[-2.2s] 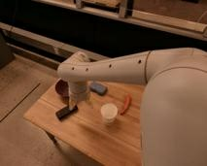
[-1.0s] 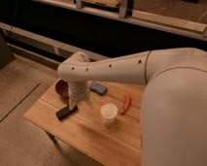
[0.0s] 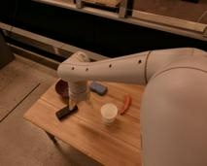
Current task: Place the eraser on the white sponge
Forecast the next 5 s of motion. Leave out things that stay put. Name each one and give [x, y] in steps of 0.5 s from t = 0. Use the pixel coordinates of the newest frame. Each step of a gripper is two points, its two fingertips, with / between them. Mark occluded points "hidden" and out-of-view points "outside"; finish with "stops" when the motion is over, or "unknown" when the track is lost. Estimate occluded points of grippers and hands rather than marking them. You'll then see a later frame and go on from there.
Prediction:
robot's right gripper: [72, 110]/[92, 107] [72, 110]/[92, 107] [72, 109]/[92, 107] [68, 103]/[88, 101] [46, 100]/[67, 100] [42, 100]/[63, 102] stops

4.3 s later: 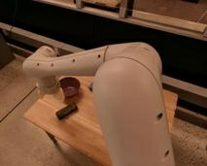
robot's right gripper: [43, 100]/[64, 102] [43, 100]/[64, 102] [43, 100]/[64, 102] [43, 100]/[64, 102] [43, 100]/[64, 102] [40, 106]/[62, 104] [39, 106]/[61, 104] [41, 109]/[61, 99] [43, 114]/[59, 100] [44, 115]/[59, 100] [52, 112]/[60, 95]

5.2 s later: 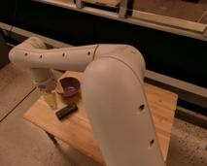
robot's right gripper: [54, 111]/[60, 94] [57, 113]/[58, 97] [60, 112]/[55, 99] [66, 110]/[56, 99] [70, 114]/[58, 101] [72, 113]/[59, 100] [64, 112]/[51, 100] [64, 112]/[53, 100] [68, 113]/[57, 101] [68, 116]/[57, 105] [69, 117]/[58, 106]

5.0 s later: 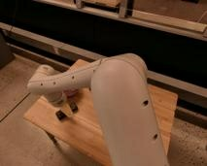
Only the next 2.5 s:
robot's right gripper: [69, 117]/[58, 106] [70, 118]/[59, 107] [71, 118]/[60, 107] [71, 119]/[60, 108] [70, 117]/[63, 110] [64, 113]/[63, 112]

